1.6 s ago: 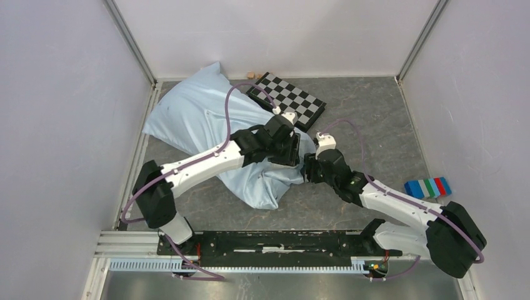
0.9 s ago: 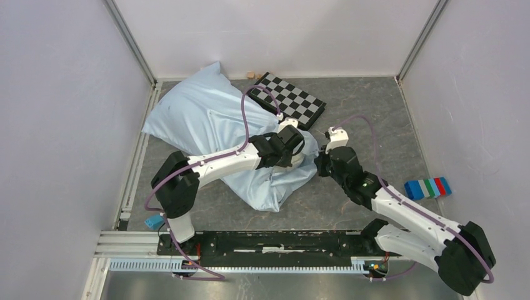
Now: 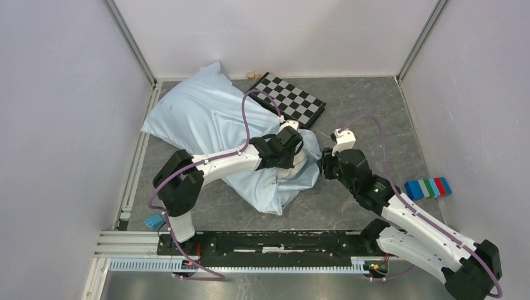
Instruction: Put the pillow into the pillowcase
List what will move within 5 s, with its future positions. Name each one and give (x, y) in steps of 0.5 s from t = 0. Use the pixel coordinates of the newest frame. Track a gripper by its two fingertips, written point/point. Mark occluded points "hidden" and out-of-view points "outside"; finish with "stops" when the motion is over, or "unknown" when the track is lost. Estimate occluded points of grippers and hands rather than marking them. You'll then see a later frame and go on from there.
robot's left gripper: (290, 163)/(290, 163) (290, 163)/(290, 163) (290, 163)/(290, 163) (290, 165)/(290, 165) (291, 165)/(291, 165) (283, 158)/(291, 159) (274, 158)/(288, 160) (260, 192)/(274, 197) (256, 187)/(256, 187) (259, 178)/(259, 178) (286, 165)/(306, 172)
robot's right gripper: (317, 161)/(324, 160) (305, 167)/(313, 164) (304, 175)/(319, 171) (312, 161)/(312, 161) (300, 147)/(300, 147) (302, 151)/(319, 147) (304, 156)/(322, 149) (310, 123)/(311, 123) (332, 122)/(332, 122) (326, 133)/(341, 131) (323, 156)/(331, 154)

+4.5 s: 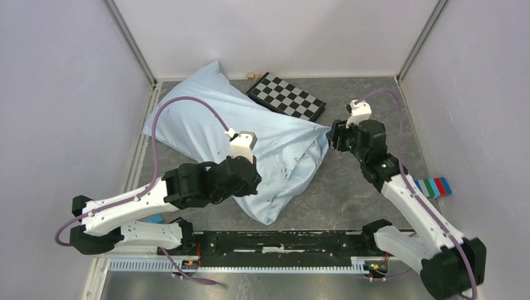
light blue pillowcase: (232, 138) (232, 138) (232, 138) (232, 138) (231, 138) (232, 138) (239, 140) (241, 143) (246, 146) stops
robot's left gripper: (260, 177)/(260, 177) (287, 165)/(307, 172) (277, 157)/(287, 163) (282, 154)/(282, 154) (288, 148)/(288, 148) (293, 149)/(293, 149) (306, 144)/(306, 144) (316, 152)/(316, 152) (326, 163)/(328, 164) (321, 169)/(333, 172) (312, 182)/(329, 192)
robot's right gripper: (326, 134)/(341, 131) (324, 157)/(332, 155) (329, 161)/(337, 160) (307, 167)/(318, 164) (305, 162)/(320, 161) (303, 150)/(303, 150) (291, 149)/(291, 149) (305, 149)/(320, 148) (328, 158)/(352, 157) (339, 144)/(366, 146) (341, 139)/(362, 141)

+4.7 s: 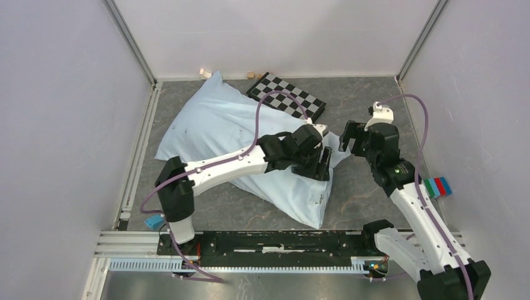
light blue pillowcase: (248, 148) (248, 147) (249, 147) (250, 145) (252, 143) (269, 148) (271, 152) (273, 155) stops
robot's left gripper: (313, 175)/(329, 179) (307, 200)/(324, 215) (309, 208)/(322, 224) (296, 212)/(296, 212) (296, 224)/(296, 224) (342, 214)/(345, 218) (281, 121)/(299, 124) (237, 139)/(248, 135) (230, 134)/(251, 125) (225, 116)/(249, 112) (220, 118)/(245, 115)
robot's right gripper: (341, 137)/(365, 140) (335, 148)/(352, 149) (329, 150)/(343, 151) (340, 141)/(340, 141) (346, 115)/(346, 115) (358, 105)/(362, 106) (334, 93)/(359, 94) (302, 147)/(322, 144) (308, 132)/(331, 129) (310, 123)/(333, 119) (316, 123)/(340, 118)

